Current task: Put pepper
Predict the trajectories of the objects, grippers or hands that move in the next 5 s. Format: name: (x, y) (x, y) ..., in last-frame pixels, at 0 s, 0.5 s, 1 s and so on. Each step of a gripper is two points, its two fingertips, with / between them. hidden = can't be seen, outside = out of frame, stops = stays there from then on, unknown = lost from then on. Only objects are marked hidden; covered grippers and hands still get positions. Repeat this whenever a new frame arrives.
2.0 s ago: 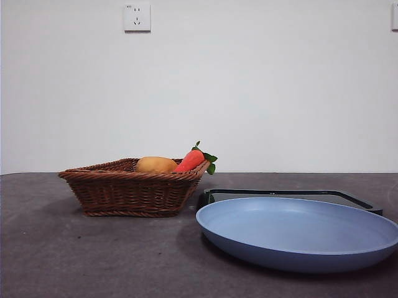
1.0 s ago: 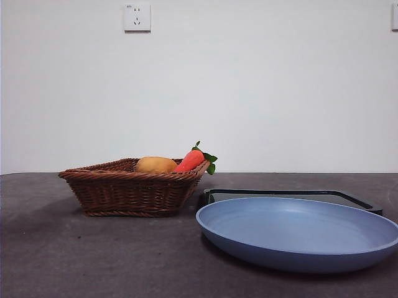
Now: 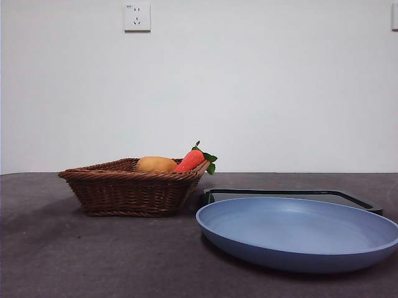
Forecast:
blue plate: (298, 234) (298, 234) (298, 235) (307, 184) (333, 92) (342, 67) (344, 66) (344, 67) (326, 106) (291, 137) (272, 146)
green pepper: hidden hidden hidden hidden hidden hidden hidden (150, 160) (172, 102) (228, 100) (240, 131)
left gripper: outside outside outside (32, 63)/(68, 39) (92, 115)/(128, 104) (112, 168)/(148, 162) (118, 189)/(144, 186) (130, 174)/(148, 173) (156, 107)/(179, 105) (210, 104)/(236, 105) (218, 132)/(248, 133)
right gripper: outside (346, 202)/(381, 211) (355, 218)/(368, 222) (372, 167)/(377, 169) outside outside outside outside (386, 109)/(391, 112) (358, 132)/(362, 135) (340, 140)/(345, 143)

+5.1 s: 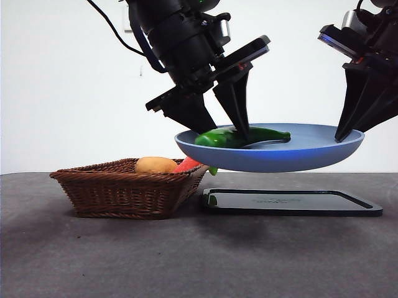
blue plate: (269, 148) (274, 147) (306, 160) (295, 190) (294, 193) stops
green pepper: (240, 137) (247, 136) (287, 153) (281, 184) stops
left gripper: (216, 138)/(247, 138) (226, 104)/(259, 85) outside outside outside outside outside outside outside outside outside
right gripper: (338, 140)/(342, 143) (343, 141)/(347, 144) (366, 157)/(370, 160) (349, 189)/(353, 192) (346, 122)/(367, 130) outside outside outside outside outside outside

